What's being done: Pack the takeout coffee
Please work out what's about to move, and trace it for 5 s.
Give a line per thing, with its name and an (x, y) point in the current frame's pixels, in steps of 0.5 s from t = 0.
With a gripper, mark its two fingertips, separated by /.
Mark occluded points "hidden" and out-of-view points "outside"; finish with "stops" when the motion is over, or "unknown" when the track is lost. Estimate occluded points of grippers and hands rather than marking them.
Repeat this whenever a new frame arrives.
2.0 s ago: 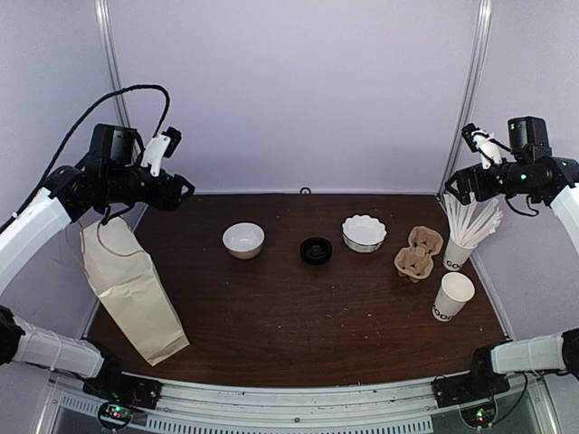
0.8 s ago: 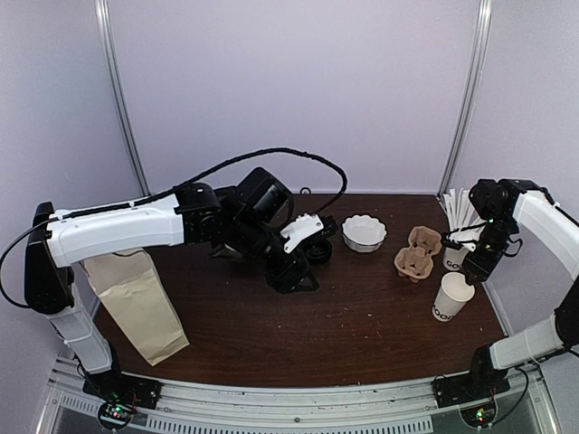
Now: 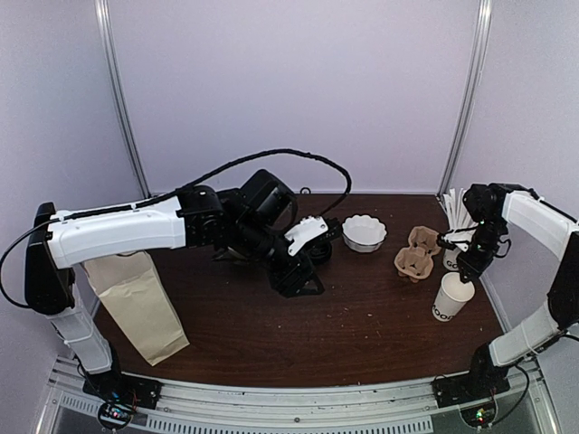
white paper coffee cup: (452, 297) (449, 298) (410, 298) (370, 307) (339, 318) (329, 319) stops
robot's left gripper: (313, 273)/(322, 293) (313, 275)/(323, 295) (290, 243)/(305, 265) (249, 219)/(272, 237) (234, 199)/(261, 216) (242, 202)/(268, 220) (255, 191)/(280, 211) (309, 235)/(322, 250) (309, 244)/(323, 259) (309, 264)/(311, 269) (201, 335)/(201, 335)
robot's right gripper: (463, 281)/(468, 276) (461, 282)/(461, 282) (422, 279)/(422, 279) (359, 290)/(359, 290) (334, 296)/(334, 296) (337, 302)/(337, 291) (390, 266)/(392, 248) (408, 288)/(414, 272) (402, 284)/(408, 268) (401, 285)/(407, 270) (399, 289)/(405, 274)

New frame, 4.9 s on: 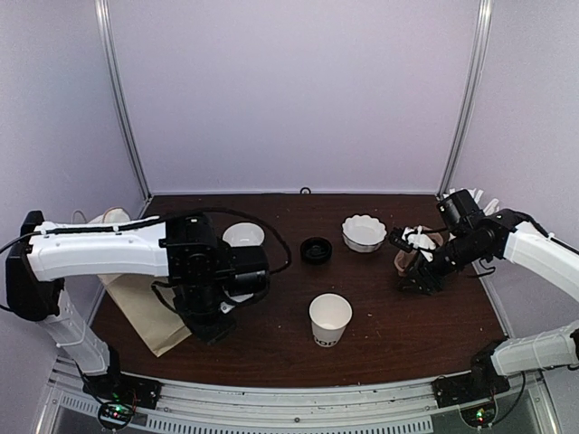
black cup lid: (316, 249) (316, 249) (316, 249) (316, 249) (316, 249) (316, 249) (316, 250) (314, 251) (312, 251) (318, 216) (323, 186)
brown paper bag: (137, 280) (138, 274) (132, 265) (129, 261) stops
robot's left gripper: (208, 336)/(208, 336) (172, 295)/(172, 295) (173, 265)/(174, 265) (256, 242)/(271, 255) (302, 250)/(317, 263) (317, 248)/(330, 256) (319, 258)/(330, 264) (321, 259)/(328, 263) (322, 258)/(325, 259) (328, 221)/(330, 222) (335, 194)/(337, 195)
robot's right gripper: (398, 289)/(404, 274) (400, 287)/(406, 272) (401, 287)/(407, 272) (400, 287)/(406, 272) (400, 288)/(407, 273) (399, 290)/(406, 275) (399, 290)/(406, 275) (399, 290)/(406, 275) (399, 290)/(406, 275) (399, 290)/(406, 275) (393, 232)/(404, 210)

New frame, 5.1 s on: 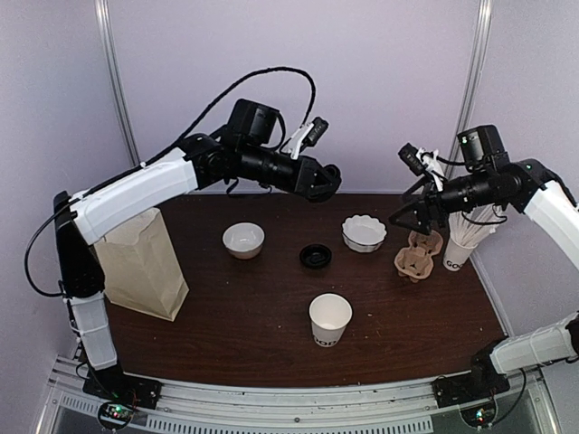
black cup lid: (324, 183) (329, 150) (334, 143) (335, 140) (335, 142) (337, 143) (339, 139) (343, 150) (362, 197) (356, 268) (342, 296)
robot's left gripper: (335, 187)/(337, 187) (335, 150)/(337, 150) (341, 143)/(342, 144) (343, 140)/(344, 140) (344, 143)/(345, 143) (344, 142)/(345, 142) (345, 139)/(346, 139) (338, 153)/(347, 154) (281, 196)/(299, 208) (260, 228)/(279, 240) (242, 223)/(263, 233)
robot's right gripper: (390, 220)/(400, 201) (355, 143)/(356, 156) (349, 121)/(336, 142) (346, 126)/(333, 148) (344, 132)/(334, 149) (347, 132)/(335, 151) (352, 127)/(339, 146) (350, 143)/(344, 156) (364, 199)/(373, 189) (359, 281)/(359, 256) (343, 306)/(339, 280)

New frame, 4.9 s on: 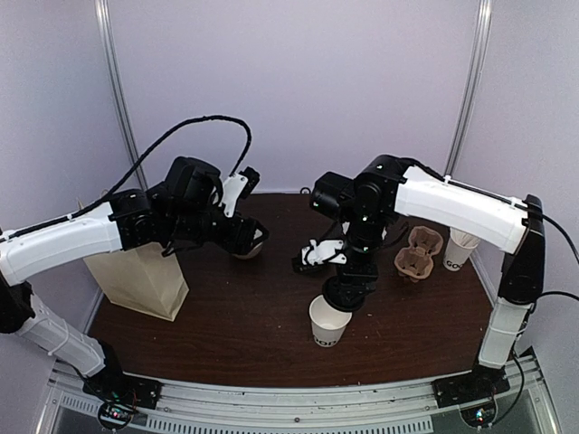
black cup lid: (343, 295) (335, 305) (332, 309) stops
robot's left gripper: (246, 223)/(267, 234) (219, 208)/(242, 217) (218, 206)/(241, 215) (218, 208)/(241, 217) (219, 208)/(243, 218) (268, 235)/(289, 246) (305, 277)/(320, 286) (314, 287)/(328, 294) (316, 292)/(328, 298) (314, 297)/(325, 302) (315, 297)/(325, 303)
robot's right gripper: (346, 303)/(342, 277) (336, 313)/(330, 287) (336, 318)/(329, 292) (334, 322)/(326, 295) (338, 322)/(327, 286) (387, 283)/(380, 243) (384, 312)/(380, 292) (353, 337)/(347, 322) (348, 333)/(344, 324) stops

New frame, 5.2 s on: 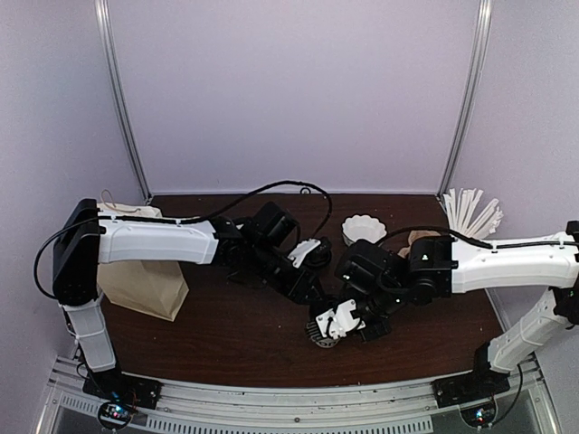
white paper coffee cup: (328, 321) (328, 321) (334, 342) (333, 351) (332, 352) (332, 352) (332, 351) (334, 347) (337, 339) (338, 335) (336, 334)
black cup lid: (329, 311) (329, 310) (329, 322) (325, 329) (323, 330) (323, 330) (317, 335) (311, 338) (313, 332) stops
robot's left gripper: (315, 298)/(325, 303) (316, 298)/(325, 303) (324, 277)/(337, 284) (294, 287)/(313, 297) (283, 325)/(305, 341) (270, 297)/(294, 303) (260, 280)/(286, 285) (249, 278)/(274, 283) (259, 278)/(281, 288) (259, 284)/(281, 294) (262, 297)/(283, 306)
robot's right gripper: (342, 332)/(339, 326) (341, 332)/(338, 326) (344, 329)/(340, 317) (356, 326)/(350, 303) (365, 354)/(358, 322) (351, 354)/(355, 323) (333, 357)/(349, 330) (328, 364)/(343, 334) (328, 312)/(337, 287) (351, 344)/(356, 311) (343, 356)/(345, 332)

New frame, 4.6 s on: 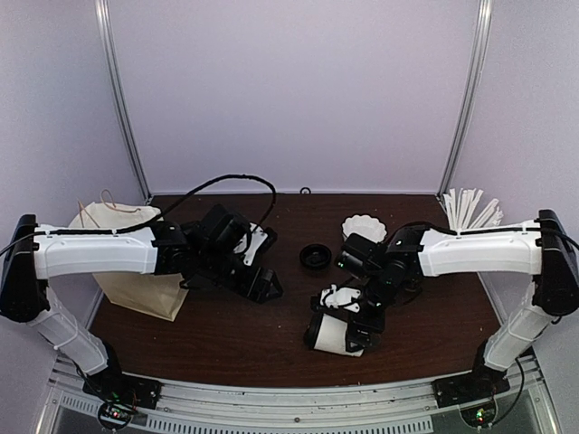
white paper coffee cup: (338, 335) (336, 334) (323, 313) (324, 315) (325, 315) (315, 308) (303, 314) (290, 324) stops
black cup lid: (313, 331) (310, 330) (301, 302) (301, 304) (302, 304) (295, 296) (292, 303) (290, 315) stops
robot's left gripper: (259, 284)/(281, 293) (260, 301)/(279, 311) (282, 285)/(290, 302) (299, 286)/(305, 305) (301, 294)/(306, 311) (294, 286)/(301, 305) (287, 289)/(294, 317) (290, 300)/(292, 332) (292, 296)/(294, 335) (272, 264)/(289, 292) (236, 328)/(247, 329)
robot's right gripper: (348, 351)/(352, 317) (342, 354)/(344, 330) (331, 336)/(326, 314) (332, 339)/(326, 317) (334, 341)/(328, 319) (349, 327)/(341, 299) (376, 296)/(375, 272) (374, 292)/(376, 271) (372, 292)/(374, 272) (365, 284)/(369, 273) (334, 311)/(337, 309)

